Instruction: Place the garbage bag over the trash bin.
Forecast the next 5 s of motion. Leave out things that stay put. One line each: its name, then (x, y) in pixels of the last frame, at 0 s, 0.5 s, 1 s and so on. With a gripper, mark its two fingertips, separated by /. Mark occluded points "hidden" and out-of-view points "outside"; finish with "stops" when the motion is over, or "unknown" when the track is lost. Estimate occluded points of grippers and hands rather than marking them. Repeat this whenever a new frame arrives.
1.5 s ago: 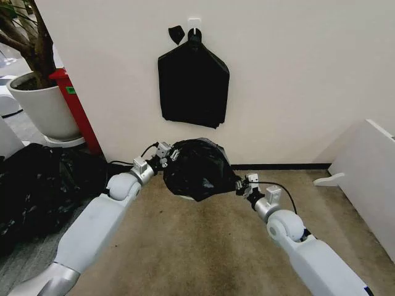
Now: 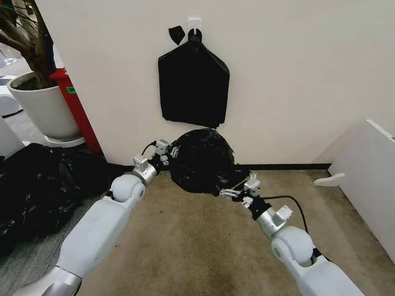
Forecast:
black garbage bag: (203, 162) (206, 166) (206, 162) (209, 161) (210, 161) (206, 163) (210, 168) (221, 177) (221, 181) (223, 183) (223, 185)
pale green trash bin: (202, 164) (205, 167) (206, 164) (206, 163) (206, 163) (206, 164) (209, 169) (221, 179) (220, 182) (222, 184) (222, 186)
robot's left gripper: (182, 140)/(182, 140) (185, 142)/(186, 143) (184, 139)/(185, 140) (181, 139)/(182, 139) (185, 145)/(186, 145) (181, 140)/(182, 140) (187, 146)/(188, 146) (200, 156)/(201, 156) (198, 159)/(199, 159) stops
robot's right gripper: (234, 165)/(214, 177) (224, 174)/(214, 181) (216, 183)/(216, 183) (214, 197)/(214, 197) (234, 184)/(234, 184) (228, 200)/(224, 207) (224, 173)/(212, 186) (212, 163)/(208, 164) (224, 169)/(224, 169) (236, 169)/(236, 169) (218, 173)/(218, 173)

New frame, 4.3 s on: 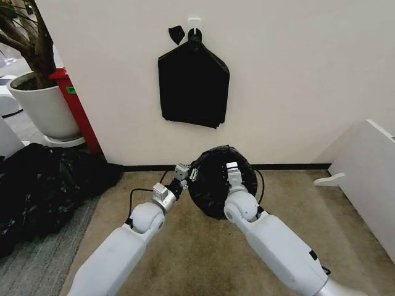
black garbage bag: (222, 182) (223, 184) (223, 186) (226, 187) (226, 186) (225, 185) (225, 184) (223, 182) (215, 177) (202, 164) (200, 165)
pale green trash bin: (222, 183) (222, 185) (222, 187) (225, 188) (224, 187) (224, 186) (223, 185) (222, 183) (214, 178) (202, 166) (199, 166)
robot's left gripper: (199, 160)/(200, 160) (199, 160)/(200, 161) (201, 162)/(202, 162) (202, 162)/(202, 163) (202, 162)/(203, 163) (203, 164)/(203, 164) (200, 159)/(201, 160) (197, 159)/(198, 159) (188, 156)/(189, 156) (175, 151)/(175, 151) (171, 153)/(172, 153)
robot's right gripper: (232, 168)/(232, 168) (226, 172)/(225, 172) (217, 183)/(217, 183) (228, 179)/(228, 179) (216, 179)/(216, 179) (237, 174)/(237, 174) (220, 184)/(219, 184) (233, 181)/(232, 181) (206, 165)/(198, 169) (203, 185)/(187, 204) (220, 186)/(202, 202)

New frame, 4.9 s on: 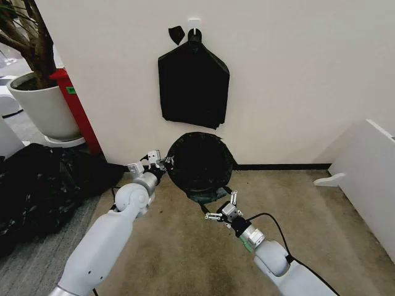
black garbage bag: (201, 166) (198, 162) (201, 160) (200, 162) (199, 173) (199, 184) (200, 191) (203, 195) (206, 199) stops
pale green trash bin: (200, 167) (198, 164) (200, 162) (199, 165) (198, 175) (198, 186) (199, 193) (201, 197) (203, 201) stops
robot's left gripper: (173, 154)/(174, 154) (169, 150)/(169, 150) (172, 150)/(173, 150) (170, 149)/(170, 149) (173, 154)/(174, 154) (183, 163)/(183, 163) (183, 161)/(184, 161) (180, 155)/(181, 156) (179, 174)/(180, 174) (177, 190)/(180, 189) (167, 194)/(180, 190)
robot's right gripper: (218, 185)/(201, 201) (219, 189)/(201, 205) (228, 185)/(212, 199) (244, 184)/(227, 197) (278, 155)/(259, 159) (252, 156)/(236, 169) (248, 161)/(231, 172) (258, 152)/(238, 161) (264, 144)/(241, 151) (253, 154)/(230, 163) (251, 160)/(228, 170)

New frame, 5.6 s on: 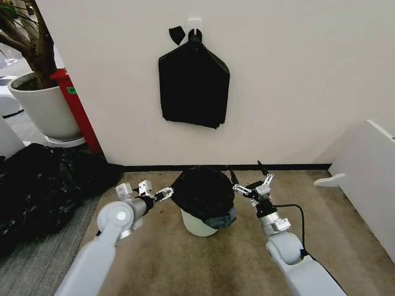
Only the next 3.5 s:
robot's left gripper: (157, 198)/(174, 190) (169, 208)/(184, 200) (176, 206)/(191, 200) (176, 202)/(190, 196) (159, 180)/(173, 172) (131, 147)/(153, 145) (119, 162)/(144, 159) (116, 169)/(142, 165)
robot's right gripper: (256, 162)/(233, 170) (247, 169)/(225, 178) (231, 185)/(209, 195) (229, 193)/(209, 203) (229, 187)/(207, 196) (271, 162)/(246, 163) (298, 179)/(270, 179) (290, 181)/(263, 182)

